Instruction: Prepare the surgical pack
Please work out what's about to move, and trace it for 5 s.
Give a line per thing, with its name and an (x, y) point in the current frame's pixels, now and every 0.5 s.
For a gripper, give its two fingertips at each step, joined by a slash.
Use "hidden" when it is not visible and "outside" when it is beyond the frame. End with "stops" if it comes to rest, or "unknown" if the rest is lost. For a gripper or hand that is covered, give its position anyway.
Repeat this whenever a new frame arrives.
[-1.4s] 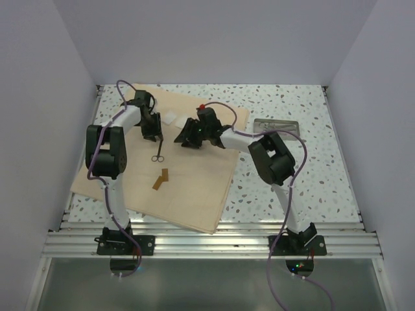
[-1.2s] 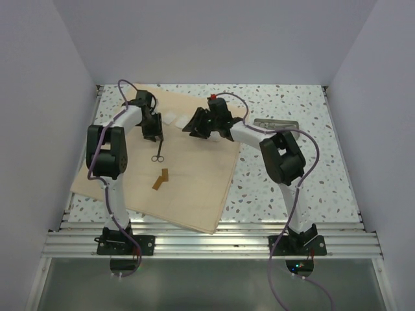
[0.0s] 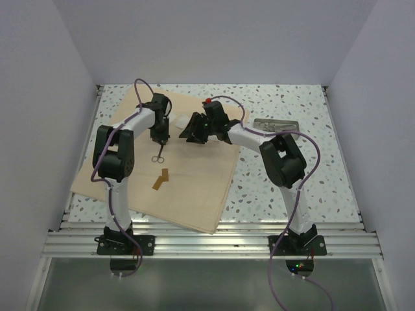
steel surgical scissors: (160, 150) (161, 150) (162, 150) (163, 150) (163, 150) (163, 150) (163, 150) (162, 150) (162, 150) (171, 142) (239, 104)
robot's left gripper: (162, 144)/(165, 144) (161, 145)/(165, 145) (164, 145)/(164, 145) (165, 144)/(165, 144) (162, 146)/(168, 146) (162, 147)/(168, 147) (165, 146)/(165, 146) (165, 146)/(165, 146) (165, 146)/(165, 146) (147, 127)/(162, 123) (136, 136)/(153, 130)
robot's right gripper: (180, 137)/(187, 140) (183, 138)/(190, 141) (173, 141)/(179, 143) (167, 152)/(173, 154) (174, 155)/(180, 157) (191, 138)/(198, 141) (179, 146)/(185, 149) (164, 156)/(171, 158) (159, 156)/(160, 157) (167, 152)/(167, 152) (241, 103)/(241, 103)

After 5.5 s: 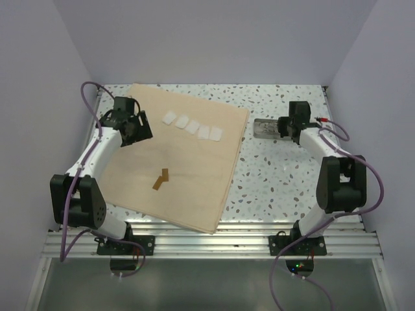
white gauze square: (216, 133) (216, 133) (216, 133) (216, 133) (216, 133) (216, 133) (216, 133) (216, 133) (215, 133) (210, 128) (203, 119)
robot's left gripper: (132, 142)/(149, 137) (134, 147)/(151, 141) (142, 147)/(160, 143) (150, 162)/(165, 160) (156, 176)/(163, 176) (178, 142)/(188, 142) (182, 131)/(192, 131) (181, 126)/(191, 125) (180, 128)/(190, 128) stops
robot's right gripper: (278, 124)/(278, 124) (276, 129)/(276, 129) (271, 122)/(271, 127) (258, 118)/(263, 127) (231, 158)/(240, 161) (228, 156)/(237, 159) (214, 136)/(221, 139) (215, 136)/(222, 139) (216, 134)/(220, 137) (215, 126)/(215, 126) (207, 118)/(207, 118)

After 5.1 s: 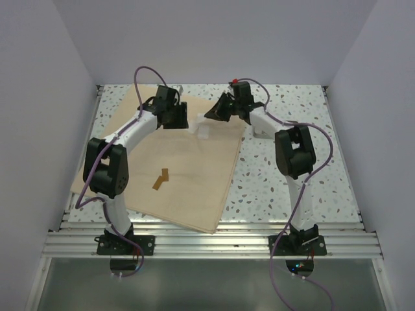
white gauze square: (204, 132) (204, 132) (204, 132) (204, 132) (204, 132) (204, 132) (213, 129) (256, 113) (263, 126) stops
white gauze square: (202, 118) (201, 126) (203, 131) (203, 132) (203, 132) (203, 131) (213, 128) (256, 112) (263, 126) stops
robot's right gripper: (206, 116)/(206, 116) (205, 127)/(205, 127) (207, 132)/(207, 132) (207, 134)/(210, 136) (204, 133)/(208, 136) (204, 133)/(205, 134) (212, 129)/(212, 129) (260, 115)/(260, 115) (266, 128)/(266, 128) (263, 125)/(263, 125) (260, 130)/(262, 131)

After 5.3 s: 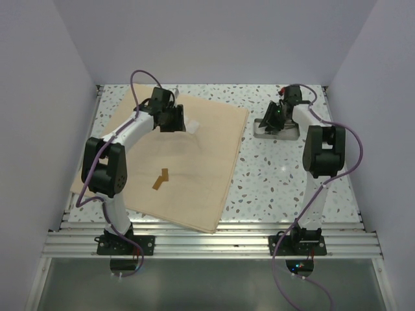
white gauze square: hidden hidden (169, 117) (169, 117) (169, 117) (170, 116) (172, 114) (176, 113) (181, 116) (182, 119) (182, 121)
robot's left gripper: (175, 130)/(185, 130) (160, 120)/(174, 119) (156, 117)/(167, 118) (160, 119)/(170, 120) (163, 119)/(168, 120) (167, 121)/(168, 121) (169, 120)/(169, 120) (173, 115)/(173, 115) (179, 119)/(179, 119) (180, 122)/(180, 122) (179, 124)/(182, 123)
robot's right gripper: (260, 126)/(266, 129) (256, 121)/(262, 123) (226, 128)/(232, 130) (224, 130)/(230, 132) (224, 130)/(229, 132) (224, 131)/(229, 133) (224, 134)/(230, 136) stops

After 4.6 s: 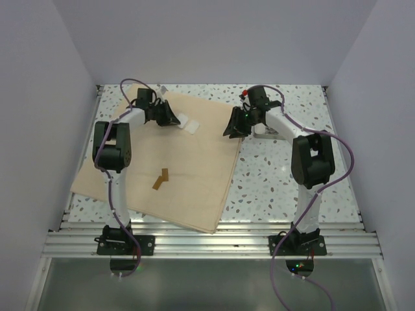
white gauze square: (182, 120) (182, 121) (182, 121) (182, 121) (182, 121) (182, 121) (182, 121) (182, 119) (187, 119) (192, 124) (193, 126)
white gauze square: (182, 121) (182, 121) (182, 121) (182, 121) (182, 121) (182, 121) (182, 121) (182, 120) (187, 120) (192, 124) (193, 126)
robot's left gripper: (180, 123)/(180, 123) (177, 123)/(184, 121) (174, 122)/(182, 120) (177, 113)/(186, 115) (177, 116)/(185, 118) (183, 117)/(188, 118) (184, 117)/(184, 117) (183, 115)/(183, 115) (188, 109)/(188, 109) (195, 121)/(195, 121) (195, 118)/(195, 118)

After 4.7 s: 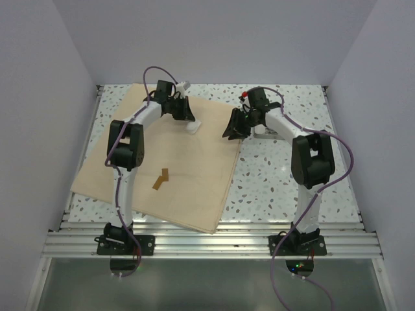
white gauze square: (193, 126) (193, 126) (193, 127) (193, 127) (193, 127) (193, 127) (194, 128) (196, 130) (201, 134) stops
white gauze square: (193, 126) (193, 127) (193, 127) (193, 127) (193, 127) (193, 127) (194, 128) (196, 130) (201, 134) stops
white gauze square: (193, 127) (193, 127) (193, 127) (193, 127) (193, 127) (193, 128) (194, 129) (196, 130) (201, 134) stops
robot's left gripper: (195, 120)/(195, 120) (194, 120)/(194, 120) (190, 121)/(197, 121) (186, 120)/(195, 122) (186, 125)/(194, 126) (192, 127)/(197, 128) (194, 126)/(194, 126) (198, 127)/(198, 127) (202, 133)/(202, 133) stops
robot's right gripper: (223, 136)/(229, 138) (223, 136)/(228, 138) (223, 136)/(228, 138) (223, 137)/(228, 139) (223, 138)/(228, 140) (223, 138)/(228, 140) (223, 138)/(228, 140) (211, 134)/(221, 141) (203, 134)/(209, 141) stops

